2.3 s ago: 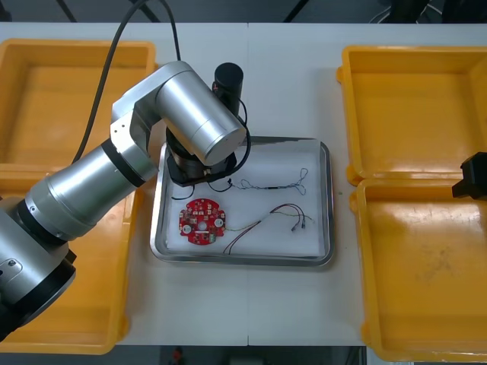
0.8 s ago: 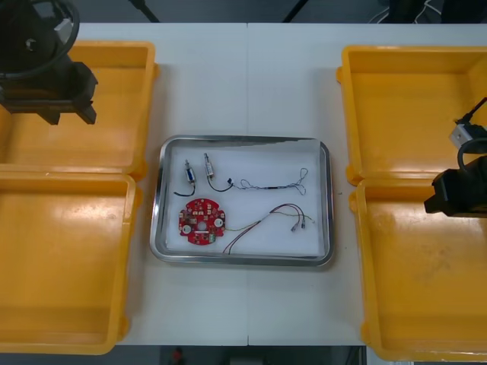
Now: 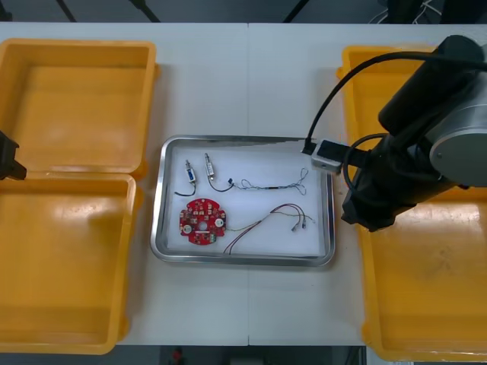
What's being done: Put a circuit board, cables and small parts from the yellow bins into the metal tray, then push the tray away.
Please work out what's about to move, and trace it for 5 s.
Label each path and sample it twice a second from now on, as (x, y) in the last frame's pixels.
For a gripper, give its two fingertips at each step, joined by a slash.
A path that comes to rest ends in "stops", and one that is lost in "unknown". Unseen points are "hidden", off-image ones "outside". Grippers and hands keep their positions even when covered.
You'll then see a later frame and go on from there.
metal tray: (243, 201) (243, 201) (243, 201) (243, 201) (243, 201) (243, 196) (245, 182) (248, 155) (249, 126) (244, 102) (241, 83)
red circuit board: (202, 221) (202, 221) (202, 221) (202, 221) (202, 221) (203, 217) (205, 203) (208, 174) (208, 141) (205, 118) (203, 103)
small metal part with short wire: (189, 177) (189, 177) (189, 177) (189, 177) (189, 177) (189, 174) (191, 161) (196, 136) (200, 106) (196, 85) (190, 71)
small metal part with curved wire: (214, 173) (214, 173) (214, 173) (214, 173) (214, 173) (214, 170) (216, 157) (220, 133) (223, 105) (219, 83) (214, 67)
thin bundled cable: (275, 184) (275, 184) hidden (275, 184) (275, 184) (275, 180) (277, 167) (279, 143) (279, 116) (274, 93) (267, 74)
left gripper: (20, 178)/(25, 171) (25, 199)/(30, 191) stops
right gripper: (345, 221)/(343, 213) (294, 237)/(293, 229) (259, 254)/(259, 246) (250, 256)/(250, 249) (253, 254)/(253, 246) (255, 246)/(255, 238) (256, 229)/(256, 222) (257, 201)/(257, 194) (254, 171)/(255, 164) (250, 146)/(250, 139) (249, 124)/(249, 117)

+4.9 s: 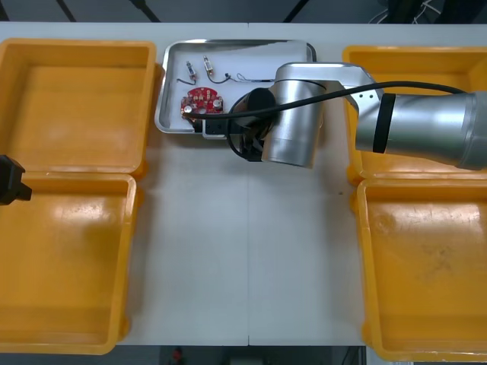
metal tray: (240, 87) (244, 71) (253, 63) stops
red circuit board: (202, 106) (210, 90) (218, 83) stops
small metal part with short wire: (189, 74) (194, 59) (203, 50) stops
small metal part with curved wire: (213, 70) (216, 55) (225, 47) stops
thin bundled cable: (267, 78) (269, 58) (278, 52) (278, 52) hidden hidden hidden (278, 52) stops
right gripper: (247, 128)/(247, 121) (256, 109)/(256, 103) (263, 104)/(263, 97) (261, 111)/(262, 104) (263, 116)/(266, 111) (267, 128)/(271, 122) (337, 152)/(336, 144) (407, 171)/(404, 162) (455, 178)/(454, 169) (466, 183)/(464, 174) (465, 184)/(463, 175)

